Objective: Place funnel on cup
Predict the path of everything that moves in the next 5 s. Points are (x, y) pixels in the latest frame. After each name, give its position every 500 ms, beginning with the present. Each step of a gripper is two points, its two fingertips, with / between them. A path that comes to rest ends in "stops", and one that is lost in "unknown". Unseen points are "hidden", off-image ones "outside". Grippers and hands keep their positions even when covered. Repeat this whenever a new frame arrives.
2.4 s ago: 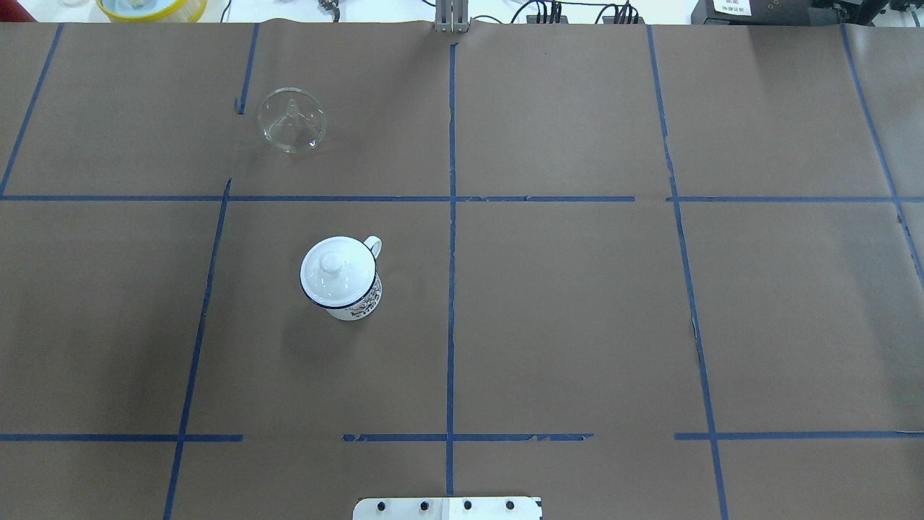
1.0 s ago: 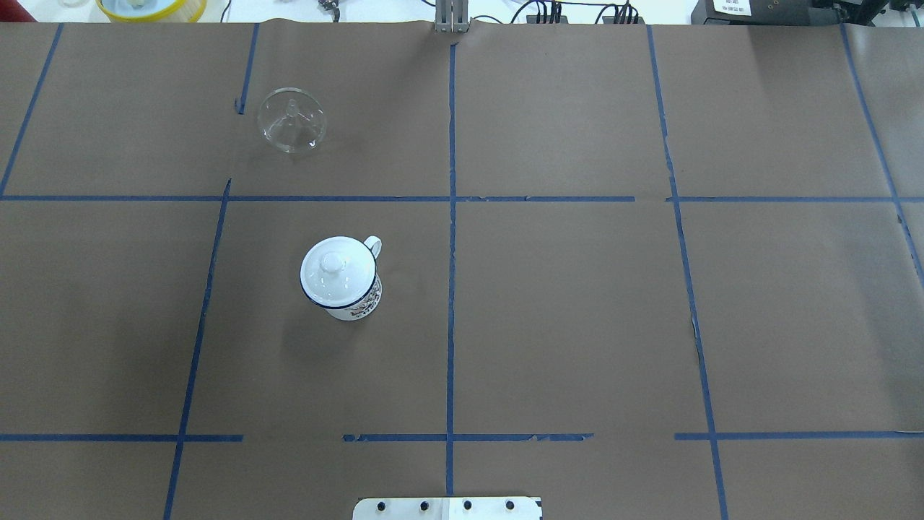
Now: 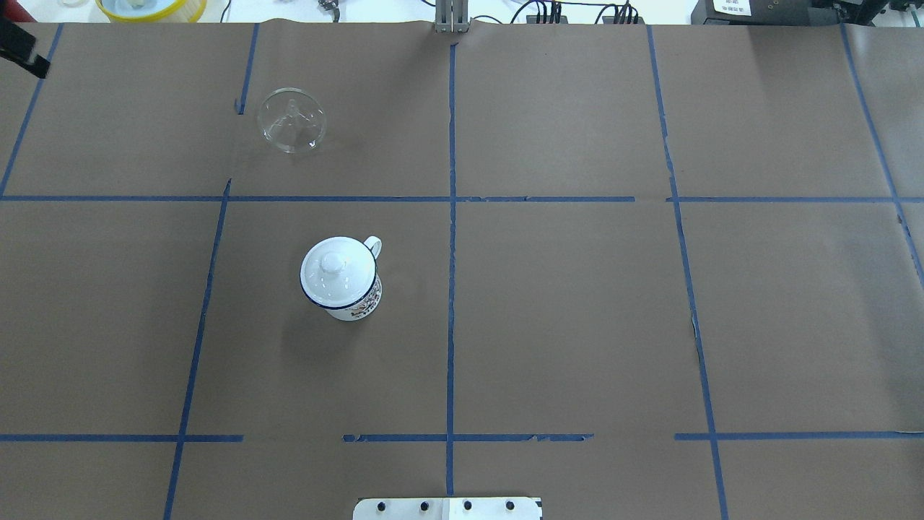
white lid with knob: (338, 272) (338, 272) (338, 272) (338, 272) (338, 272) (338, 271) (338, 270) (321, 251) (282, 211) (217, 210) (227, 247)
robot's left gripper: outside/(46, 74) (141, 114)/(206, 129) (239, 212)/(304, 214) (286, 262)/(350, 261) (307, 263)/(357, 263) (316, 263)/(353, 263) (323, 264)/(345, 263) (317, 260)/(341, 259) (264, 203)/(290, 204) (193, 195)/(219, 199) (205, 237)/(227, 238)

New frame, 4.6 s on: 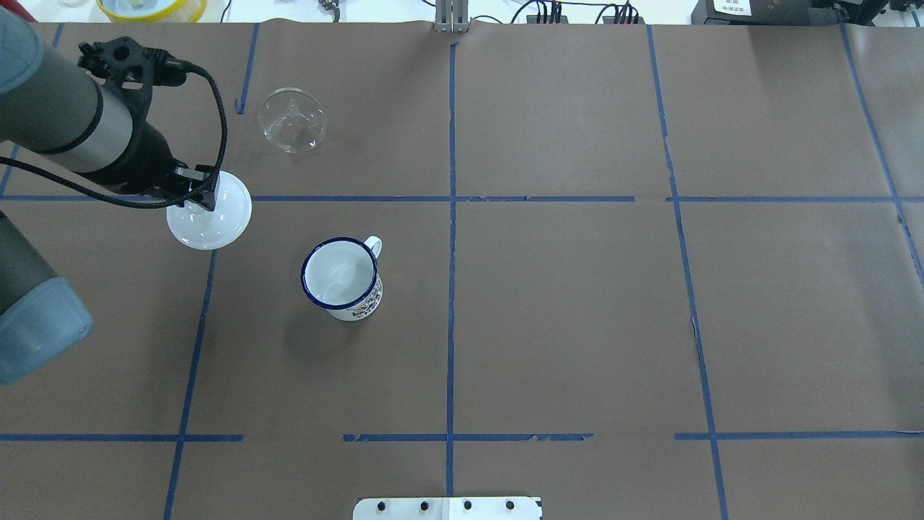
white lid with knob: (208, 209) (231, 254) (238, 275) (241, 281) stops
robot's left gripper: (189, 200)/(214, 203) (211, 246)/(233, 247) (223, 273)/(244, 275) (224, 274)/(245, 276) (209, 266)/(262, 271) (210, 221)/(268, 221) (250, 181)/(301, 156) (275, 146)/(303, 102) (287, 125)/(305, 77) stops

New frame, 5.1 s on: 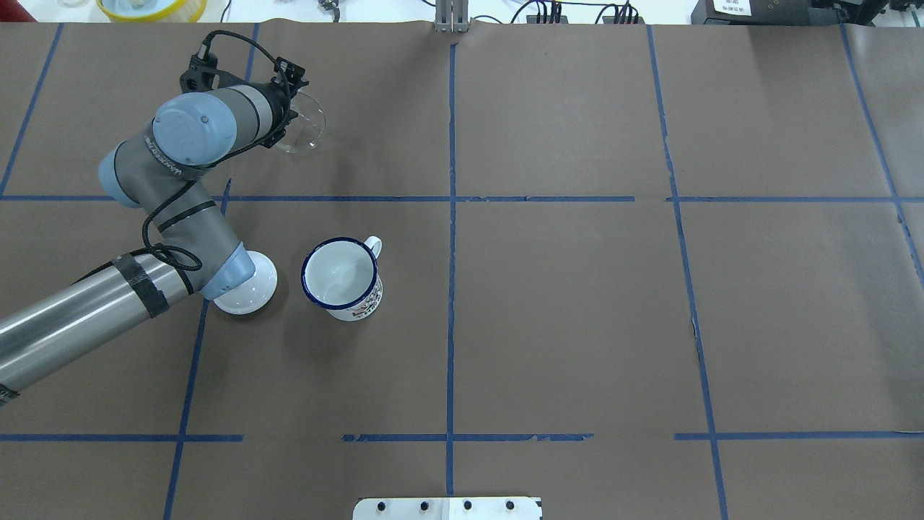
clear glass funnel: (292, 120) (293, 120) (292, 119) (290, 117) (290, 93) (285, 70) (263, 94) (249, 147) (273, 214) (305, 256) (331, 282)
robot's left gripper: (292, 115)/(304, 80) (296, 100)/(300, 87) (297, 95)/(300, 86) (298, 91)/(298, 89) (297, 63)/(297, 61) (296, 35)/(296, 33) (285, 67)/(287, 65) (281, 125)/(283, 124) (313, 198)/(316, 197) (346, 257)/(349, 257) (368, 269)/(370, 268)

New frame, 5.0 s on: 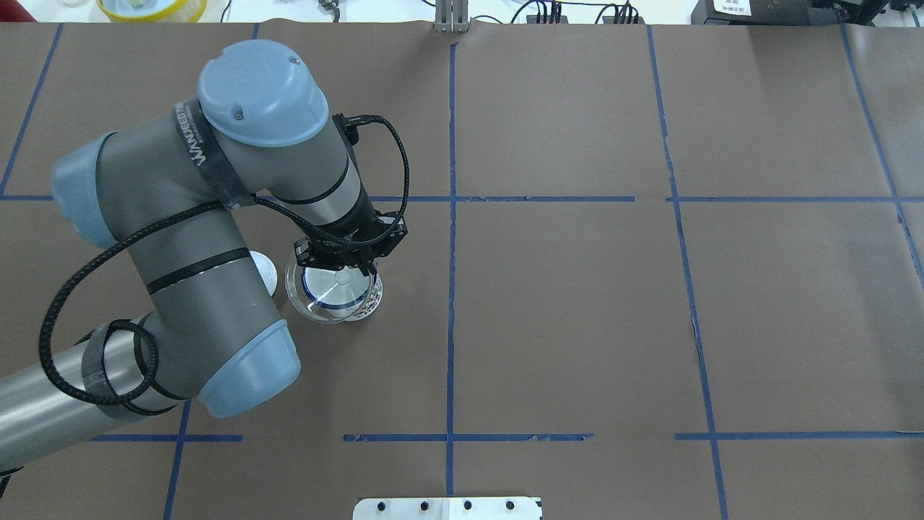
robot's left gripper: (368, 269)/(370, 268) (369, 270)/(371, 270) (356, 273)/(379, 267) (332, 272)/(395, 256) (298, 230)/(368, 218) (198, 133)/(264, 141) (51, 104)/(111, 111) outside outside outside outside

